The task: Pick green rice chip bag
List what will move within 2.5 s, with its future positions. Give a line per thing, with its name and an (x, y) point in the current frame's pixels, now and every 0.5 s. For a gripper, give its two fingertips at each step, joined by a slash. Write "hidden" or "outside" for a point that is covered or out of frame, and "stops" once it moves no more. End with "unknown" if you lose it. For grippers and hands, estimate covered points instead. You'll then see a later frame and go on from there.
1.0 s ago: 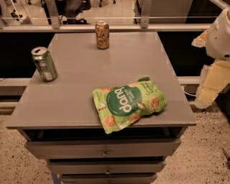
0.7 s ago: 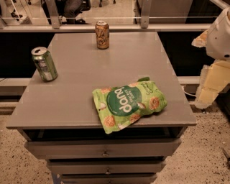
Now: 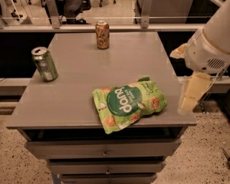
green rice chip bag: (129, 104) (129, 104) (129, 104) (128, 104) (128, 105) (125, 97)
robot gripper: (171, 55)/(183, 113) (150, 65)/(162, 119) (139, 69)/(149, 122) (131, 75)/(139, 123) (126, 85)/(130, 119) (124, 83)/(124, 106)

